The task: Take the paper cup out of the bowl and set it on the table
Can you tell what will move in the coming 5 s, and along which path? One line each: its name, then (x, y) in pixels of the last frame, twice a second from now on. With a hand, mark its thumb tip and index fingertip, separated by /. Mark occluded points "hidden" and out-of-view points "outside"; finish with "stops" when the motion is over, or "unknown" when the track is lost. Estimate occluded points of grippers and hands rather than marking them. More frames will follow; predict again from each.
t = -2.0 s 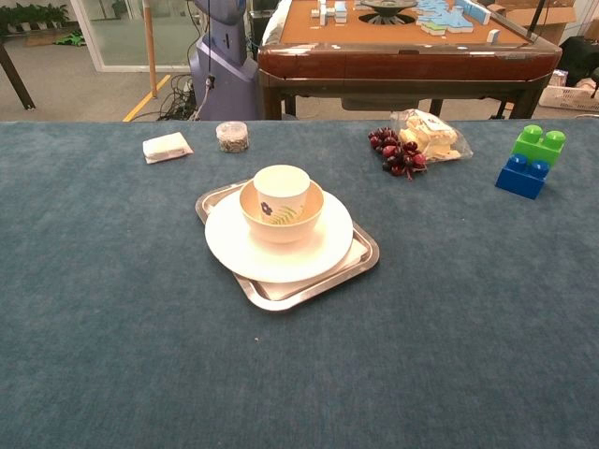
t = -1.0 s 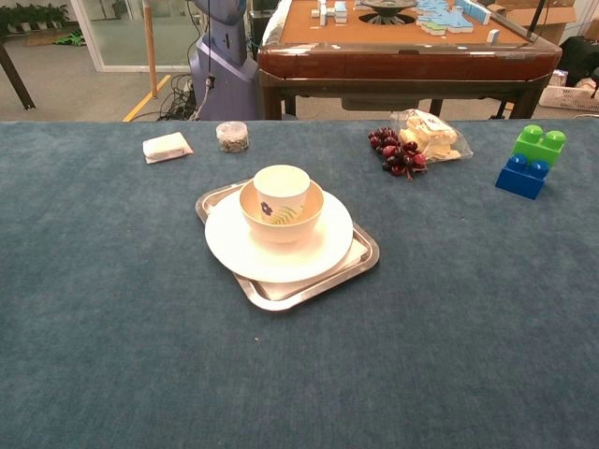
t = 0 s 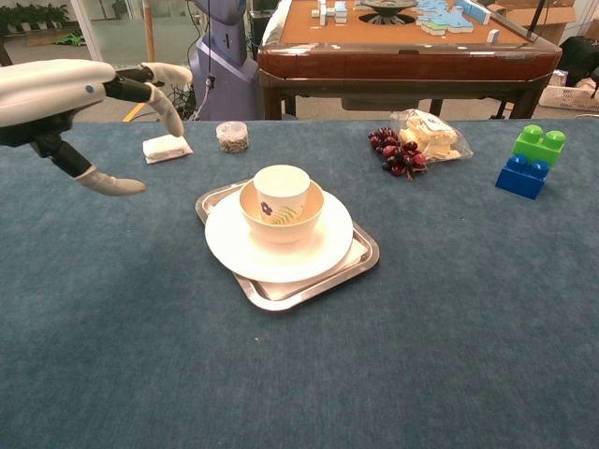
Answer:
white robot hand: (143, 187)/(179, 134) (194, 193)/(219, 152) (212, 195)/(231, 160) (232, 205)/(244, 177) (248, 203)/(255, 178) (256, 206)/(259, 182) (264, 205)/(266, 182) (273, 204)/(274, 180) (271, 208)/(273, 184) (271, 209)/(270, 188) (273, 205)/(269, 190)

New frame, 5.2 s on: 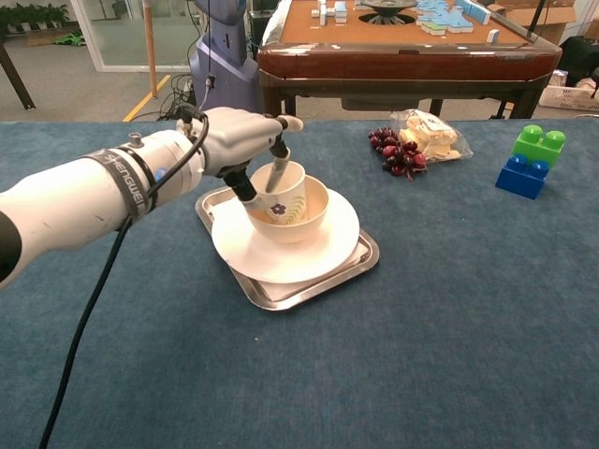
white floral paper cup: (281, 195) (276, 192) (263, 150) (204, 122) (145, 131) (115, 156) (111, 182) (114, 193) stops
white robot hand: (273, 202)/(269, 191) (272, 196)/(268, 187) (258, 153)/(253, 141) (199, 126)/(193, 114) (143, 141)/(136, 131) (113, 169)/(107, 159) (105, 191)/(98, 181) (108, 196)/(106, 183) (104, 188)/(123, 156) (95, 175)/(132, 120) outside

